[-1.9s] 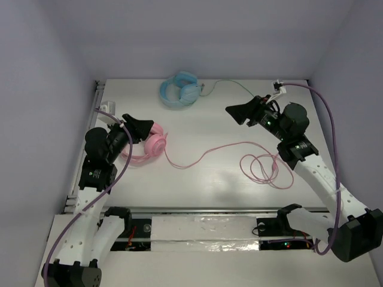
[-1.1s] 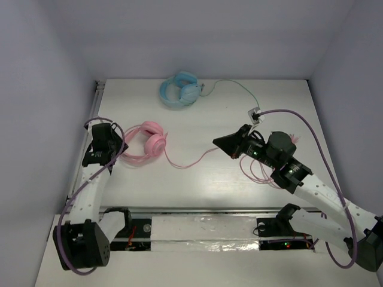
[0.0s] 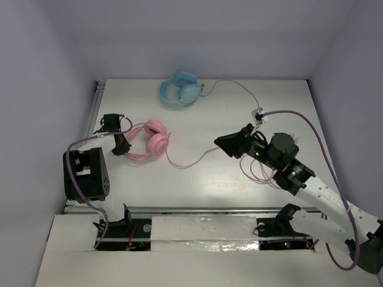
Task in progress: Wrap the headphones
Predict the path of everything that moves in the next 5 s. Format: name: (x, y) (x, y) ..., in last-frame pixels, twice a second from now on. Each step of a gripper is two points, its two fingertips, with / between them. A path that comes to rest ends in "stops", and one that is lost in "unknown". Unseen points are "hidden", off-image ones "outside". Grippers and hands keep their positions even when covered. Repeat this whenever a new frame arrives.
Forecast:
pink headphones: (148, 141) (164, 127) (170, 119) (168, 108) (166, 100) (165, 97) (162, 118) (167, 125) (180, 142) (187, 157) (192, 166)
robot's left gripper: (125, 153)/(126, 152) (141, 135)/(143, 134) (148, 121)/(150, 121) (149, 108)/(150, 108) (148, 94)/(149, 93) (145, 90)/(146, 89) (145, 128)/(146, 126) (141, 135)/(142, 134) (154, 145)/(156, 145) (164, 150)/(166, 150) (172, 151)/(174, 151)
robot's right gripper: (214, 141)/(216, 140) (203, 148)/(206, 145) (194, 150)/(201, 143) (197, 153)/(202, 148) (201, 147)/(206, 142) (201, 153)/(201, 153) (196, 175)/(196, 175) (183, 181)/(183, 181) (191, 167)/(191, 167) (195, 152)/(195, 152) (205, 138)/(205, 138)

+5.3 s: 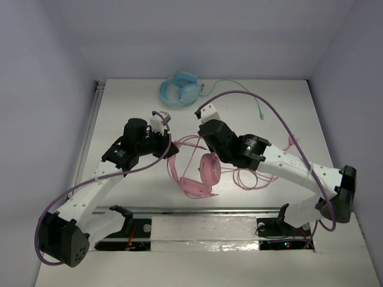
pink headphones: (194, 168) (198, 159) (199, 149) (200, 136) (197, 118) (196, 116) (195, 122) (192, 121) (189, 113) (177, 103) (177, 129)
robot's left gripper: (177, 149)/(178, 150) (179, 143)/(181, 144) (178, 129)/(179, 129) (174, 119)/(176, 119) (173, 107)/(175, 107) (172, 105)/(173, 105) (168, 113)/(170, 113) (164, 110)/(166, 110) (157, 101)/(158, 100) (145, 107)/(146, 106) (146, 133)/(148, 132)
robot's right gripper: (211, 134)/(212, 133) (210, 135)/(211, 135) (205, 145)/(211, 142) (204, 156)/(209, 154) (204, 167)/(209, 166) (202, 164)/(204, 163) (198, 131)/(208, 127) (192, 142)/(197, 140) (188, 154)/(188, 154) (183, 190)/(183, 190) (179, 203)/(179, 203)

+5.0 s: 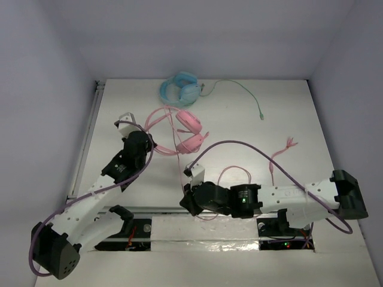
pink headphones: (177, 131) (191, 163) (199, 171) (204, 171) (205, 170) (203, 164) (203, 150) (207, 132) (199, 106) (189, 100) (180, 96)
robot's left gripper: (147, 135)/(149, 134) (162, 159)/(165, 159) (171, 165)/(173, 166) (176, 161)/(179, 162) (179, 162)/(181, 162) (173, 149)/(175, 149) (175, 132)/(177, 132) (175, 118)/(177, 118) (166, 100)/(168, 99) (154, 93)/(156, 92) (148, 102)/(149, 101)
robot's right gripper: (180, 202)/(180, 202) (194, 177)/(194, 177) (210, 158)/(210, 158) (220, 139)/(222, 139) (213, 138)/(216, 137) (213, 142)/(215, 141) (200, 149)/(205, 146) (198, 157)/(202, 155) (203, 165)/(207, 164) (198, 183)/(202, 183) (184, 203)/(184, 203)

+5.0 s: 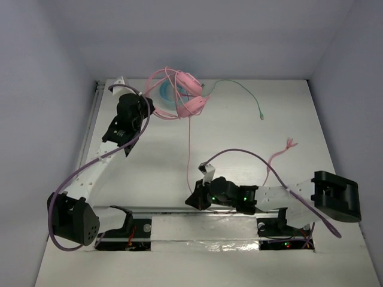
pink headphones: (180, 94) (191, 120) (202, 143) (205, 157) (206, 164) (204, 159) (202, 151) (203, 130) (199, 114) (192, 105) (181, 102)
robot's left gripper: (148, 101)/(150, 99) (159, 124)/(161, 123) (175, 137)/(177, 137) (181, 148)/(183, 148) (184, 151)/(186, 152) (180, 144)/(182, 144) (180, 134)/(181, 134) (180, 115)/(181, 115) (176, 103)/(177, 103) (169, 99)/(170, 98) (150, 104)/(151, 103)
robot's right gripper: (185, 202)/(185, 202) (179, 196)/(179, 196) (189, 176)/(189, 176) (209, 150)/(209, 150) (225, 134)/(225, 134) (228, 138)/(228, 138) (207, 153)/(208, 153) (202, 161)/(204, 161) (207, 172)/(211, 172) (205, 182)/(206, 182) (176, 201)/(176, 201)

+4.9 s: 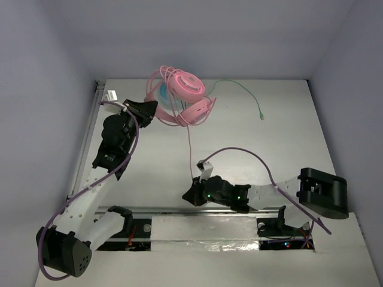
pink headphones: (181, 98) (182, 119) (189, 157) (195, 170) (201, 176) (205, 177) (208, 176) (207, 169) (209, 158) (211, 151) (213, 146)
robot's left gripper: (154, 102)/(155, 101) (152, 123)/(154, 122) (160, 154)/(162, 154) (169, 161)/(171, 161) (175, 164)/(177, 164) (182, 161)/(184, 162) (184, 156)/(186, 156) (180, 148)/(182, 149) (180, 137)/(183, 138) (181, 130)/(183, 130) (184, 126)/(187, 126)
robot's right gripper: (182, 197)/(182, 197) (164, 209)/(164, 209) (187, 192)/(187, 192) (208, 178)/(208, 178) (220, 169)/(220, 169) (229, 150)/(229, 150) (227, 144)/(230, 143) (213, 151)/(217, 149) (210, 158)/(216, 156) (209, 163)/(214, 161) (212, 158)/(217, 156)

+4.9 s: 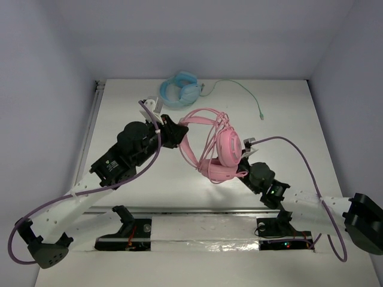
pink headphones: (213, 146) (213, 146) (213, 146) (214, 144) (212, 131) (213, 115) (209, 125) (207, 129) (207, 132) (209, 135) (213, 135)
robot's left gripper: (185, 126)/(187, 127) (184, 125)/(186, 126) (184, 126)/(186, 126) (185, 126)/(187, 126) (182, 117)/(184, 117) (184, 111)/(186, 110) (183, 130)/(185, 129) (176, 138)/(178, 138) (180, 142)/(183, 142) (186, 146)/(189, 146) (189, 146)/(192, 146)
robot's right gripper: (211, 159)/(216, 157) (218, 154)/(224, 152) (217, 145)/(224, 144) (208, 148)/(212, 147) (209, 152)/(209, 152) (205, 160)/(205, 160) (200, 153)/(200, 153) (198, 146)/(198, 146) (200, 144)/(200, 144) (203, 147)/(203, 147) (207, 146)/(207, 146)

